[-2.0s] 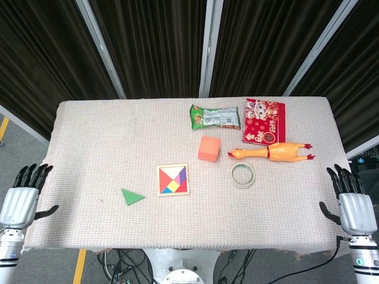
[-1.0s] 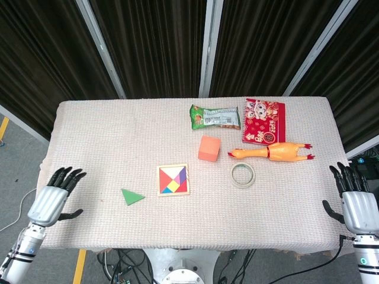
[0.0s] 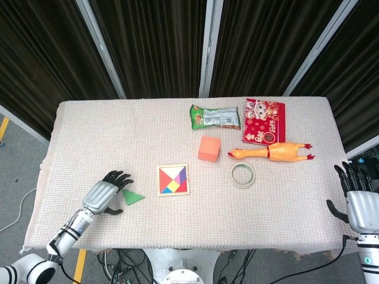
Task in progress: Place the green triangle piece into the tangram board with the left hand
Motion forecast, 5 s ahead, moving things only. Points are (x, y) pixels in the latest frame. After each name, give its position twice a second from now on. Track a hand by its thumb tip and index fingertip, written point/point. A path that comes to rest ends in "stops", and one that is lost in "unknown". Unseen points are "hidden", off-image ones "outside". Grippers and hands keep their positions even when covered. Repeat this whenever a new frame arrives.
green triangle piece: (131, 197) (131, 197) (131, 197) (131, 197) (131, 197) (132, 196) (133, 195) (137, 186) (144, 178) (155, 174) (162, 173)
left robot hand: (122, 211)/(133, 181) (128, 209)/(137, 184) (130, 206)/(138, 186) (129, 206)/(136, 187) (127, 205)/(134, 188) (127, 205)/(132, 190) (128, 204)/(133, 189) (133, 195)/(137, 180) (142, 187)/(144, 172) (153, 184)/(153, 169) (161, 183)/(160, 168)
right robot hand: (328, 201)/(335, 166) (328, 201)/(335, 166) (328, 201)/(336, 166) (329, 201)/(336, 166) (328, 201)/(335, 166) (328, 201)/(335, 166) (329, 201)/(336, 166) (330, 199)/(338, 164) (329, 198)/(338, 163) (332, 198)/(341, 163) (334, 198)/(345, 163)

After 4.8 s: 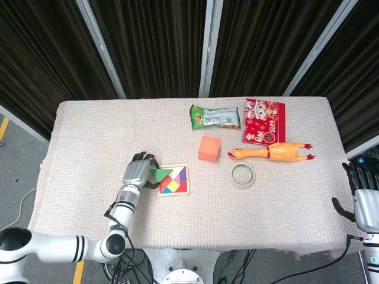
green triangle piece: (160, 174) (165, 173) (168, 172) (170, 171) stops
left robot hand: (159, 183)/(158, 169) (163, 182)/(162, 168) (167, 181)/(165, 167) (169, 180)/(167, 166) (172, 180)/(169, 166) (172, 180)/(170, 166) (170, 179)/(170, 163) (169, 177)/(170, 159) (162, 174)/(164, 158) (163, 178)/(166, 163) (165, 179)/(167, 165)
right robot hand: (333, 198)/(343, 163) (336, 198)/(346, 163) (337, 199)/(347, 164) (337, 199)/(348, 164) (338, 199)/(350, 164) (339, 199)/(351, 164) (339, 199)/(351, 164) (339, 199)/(351, 164) stops

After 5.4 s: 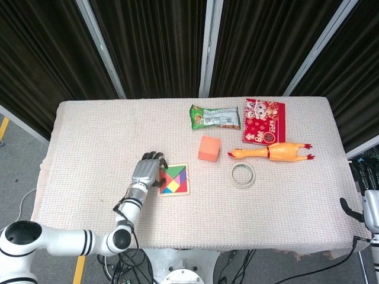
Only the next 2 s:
left robot hand: (164, 179)/(166, 167) (172, 182)/(175, 169) (179, 185)/(184, 172) (178, 185)/(183, 172) (174, 183)/(178, 170)

